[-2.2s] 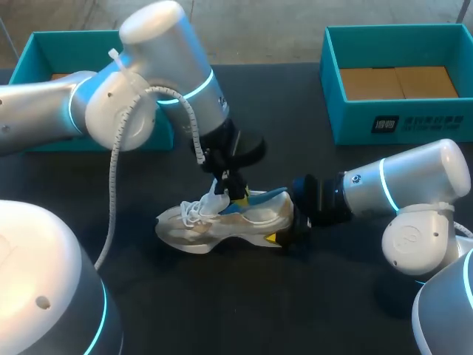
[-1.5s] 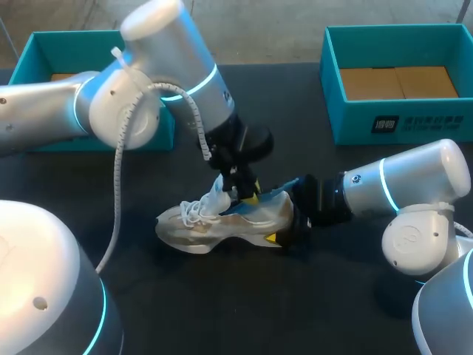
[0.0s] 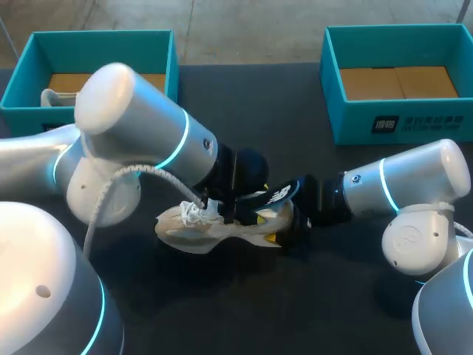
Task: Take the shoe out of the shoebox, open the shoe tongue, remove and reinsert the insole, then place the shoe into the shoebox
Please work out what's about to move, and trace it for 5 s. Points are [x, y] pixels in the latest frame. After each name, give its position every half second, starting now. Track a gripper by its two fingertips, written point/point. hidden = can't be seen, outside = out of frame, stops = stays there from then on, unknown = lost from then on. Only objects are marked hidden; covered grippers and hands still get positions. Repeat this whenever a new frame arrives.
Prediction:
blue and black insole: [239, 207] [239, 207] [239, 207] [239, 207] [240, 205] [245, 201] [256, 191] [263, 181] [267, 169] [270, 150] [273, 137]
robot's left gripper: [263, 192]/[261, 218] [262, 190]/[264, 226] [267, 187]/[269, 219] [271, 185]/[273, 214] [273, 199]/[274, 203] [275, 195]/[275, 197] [281, 181]/[281, 183] [288, 162]/[288, 164] [285, 160]/[284, 163] [294, 133]/[294, 135] [290, 115]/[291, 116]

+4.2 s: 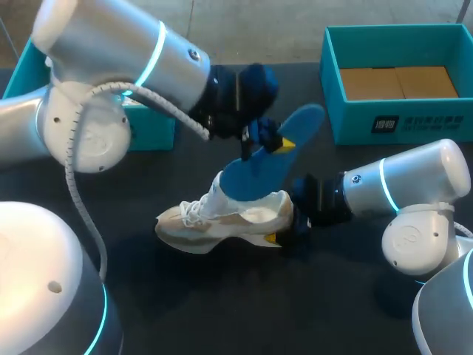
blue and black insole: [269, 157] [271, 145] [274, 131] [276, 131] [282, 127] [291, 120] [299, 114] [296, 132] [285, 146] [281, 149] [281, 149]
robot's left gripper: [290, 144]/[291, 147] [292, 126]/[293, 128] [291, 102]/[291, 103] [288, 99]/[289, 99] [290, 80]/[290, 80] [302, 71]/[302, 70] [307, 68]/[308, 68] [303, 89]/[303, 88] [290, 105]/[290, 104] stops

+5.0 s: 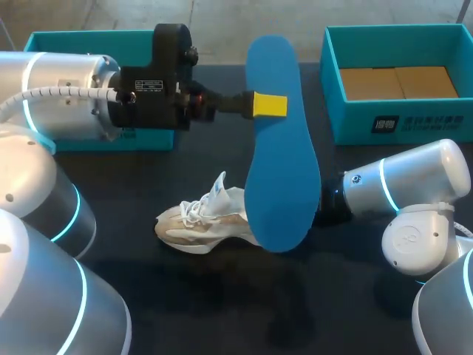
robot's right gripper: [267, 238]/[270, 210] [267, 240]/[271, 208] [271, 241]/[273, 208] [277, 236]/[279, 204] [273, 228]/[279, 195] [267, 225]/[277, 192] [266, 224]/[276, 191] [268, 220]/[278, 184] [275, 216]/[283, 181] [273, 211]/[279, 177] [272, 211]/[278, 177]

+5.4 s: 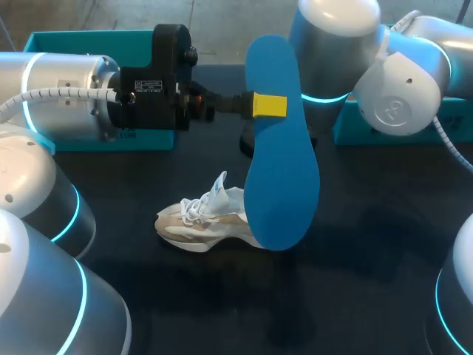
white and beige sneaker: [225, 219] [225, 219] [225, 219] [225, 219] [225, 219] [225, 219] [225, 219] [225, 219] [224, 217] [224, 211] [225, 203]
robot's right gripper: [272, 211]/[278, 177] [271, 205]/[275, 171] [262, 202]/[264, 169] [262, 198]/[263, 164] [260, 198]/[261, 166] [253, 202]/[254, 170] [254, 210]/[256, 180] [257, 218]/[260, 191] [260, 210]/[261, 204] [262, 204]/[262, 203] [261, 205]/[262, 204]

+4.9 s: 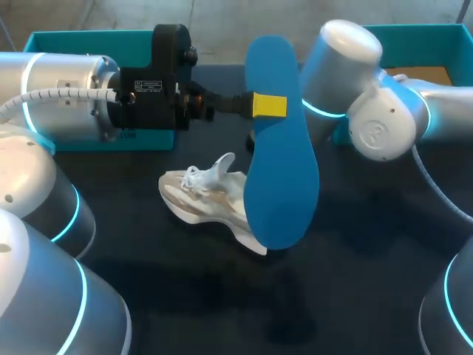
white and beige sneaker: [224, 204] [230, 197] [242, 187] [252, 181] [248, 184] [245, 197] stops
robot's right gripper: [260, 205]/[261, 204] [265, 203]/[266, 203] [269, 201]/[271, 200] [273, 201]/[275, 201] [263, 204]/[265, 204] [262, 216]/[264, 216] [257, 215]/[269, 218] [246, 192]/[284, 203] [248, 187]/[286, 200] [262, 165]/[296, 180] [275, 131]/[298, 153]

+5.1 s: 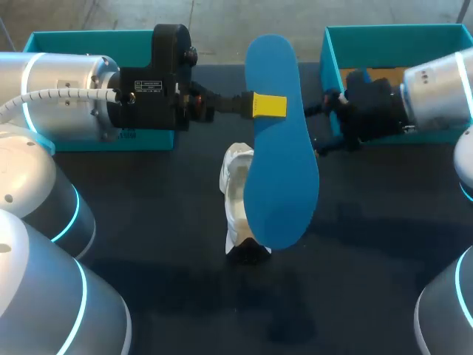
blue and black insole: [281, 148] [281, 148] [281, 148] [276, 144] [252, 124] [235, 113] [229, 115] [222, 117] [233, 118] [236, 116] [254, 122]
robot's left gripper: [287, 106]/[286, 106] [287, 106]/[286, 106] [287, 106]/[286, 106] [287, 106]/[286, 106] [258, 99]/[258, 100] [242, 100]/[242, 102] [245, 99]/[245, 102] [235, 115]/[235, 118] [235, 128]/[235, 130] [239, 127]/[240, 129] [261, 136]/[261, 137]
robot's right gripper: [278, 123]/[297, 148] [290, 116]/[297, 144] [284, 106]/[286, 136] [283, 88]/[288, 122] [283, 88]/[288, 123] [283, 88]/[288, 123] [283, 88]/[288, 123] [283, 88]/[288, 123] [283, 88]/[288, 123] [285, 82]/[290, 117] [278, 86]/[283, 122]

